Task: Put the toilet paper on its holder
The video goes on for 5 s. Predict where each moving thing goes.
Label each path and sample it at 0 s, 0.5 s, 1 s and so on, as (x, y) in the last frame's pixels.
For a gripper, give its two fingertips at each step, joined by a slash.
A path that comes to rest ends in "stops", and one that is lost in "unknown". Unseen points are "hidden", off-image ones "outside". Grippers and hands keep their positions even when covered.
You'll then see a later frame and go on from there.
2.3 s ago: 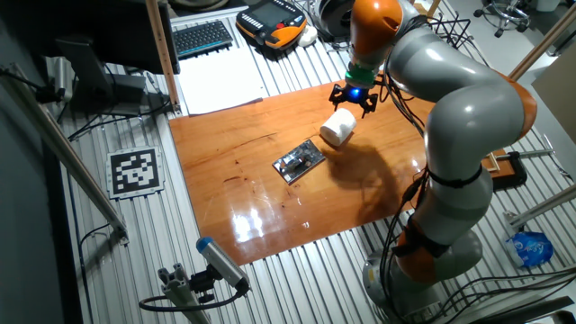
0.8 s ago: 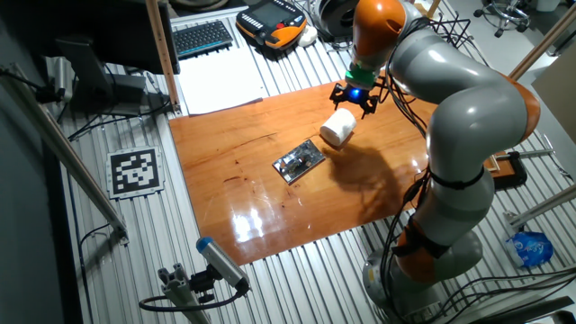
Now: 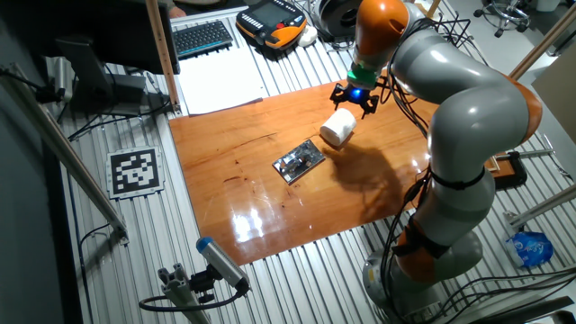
gripper: (336, 110)/(360, 118) (336, 110)/(360, 118) (336, 110)/(360, 118) (336, 111)/(360, 117) (336, 112)/(360, 117) (332, 109)/(356, 116) (329, 108)/(352, 116) (327, 109)/(349, 117) (326, 111)/(347, 120) (327, 114)/(348, 124) (329, 119)/(349, 130)

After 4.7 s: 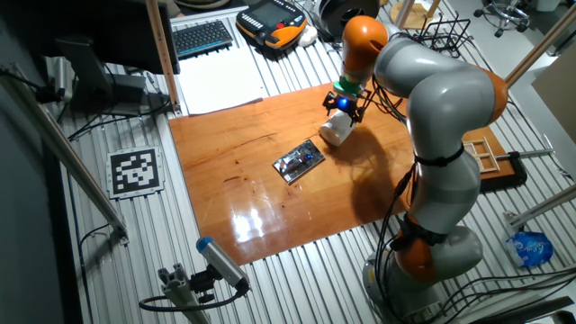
white toilet paper roll: (338, 128) (338, 128) (338, 128) (338, 128) (337, 129) (336, 127) (335, 127) (332, 131) (327, 135) (323, 138) (319, 140)
gripper: (328, 116)/(348, 126) (329, 120)/(349, 130) (328, 123)/(347, 135) (326, 125)/(344, 138) (326, 126)/(342, 136) (326, 125)/(340, 133) (326, 124)/(339, 133) (323, 129)/(334, 139) (319, 130)/(330, 142) (316, 132)/(326, 144) (312, 132)/(321, 144)

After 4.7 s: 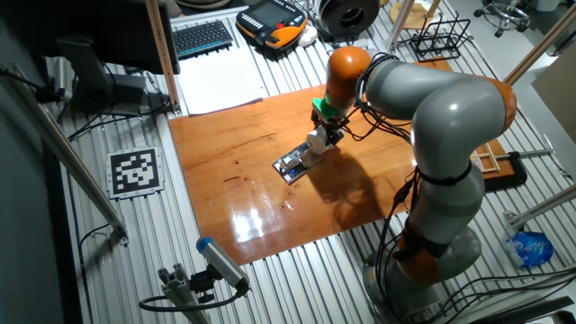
white toilet paper roll: (321, 139) (318, 140) (314, 142) (313, 144) (313, 146) (313, 149) (313, 151) stops
gripper: (315, 132)/(325, 144) (311, 133)/(320, 145) (307, 136)/(317, 148) (306, 140)/(316, 152) (306, 141)/(316, 153) (306, 142)/(316, 155) (306, 144)/(316, 157) (306, 146)/(315, 159) stops

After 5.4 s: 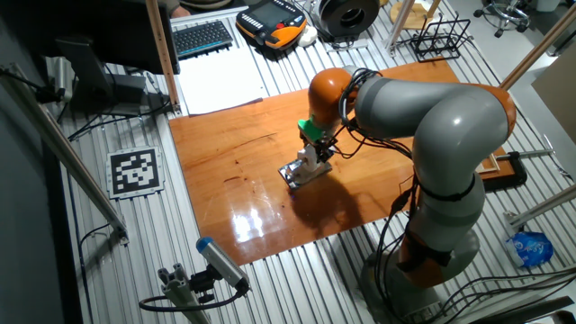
white toilet paper roll: (312, 156) (309, 161) (305, 167) stops
gripper: (305, 149)/(316, 161) (303, 155)/(313, 168) (299, 163)/(308, 176) (296, 164)/(305, 178) (294, 160)/(306, 180) (296, 158)/(310, 177) (297, 153)/(315, 169) (300, 145)/(321, 159) (303, 144)/(326, 153) (304, 141)/(328, 147) (306, 140)/(330, 144)

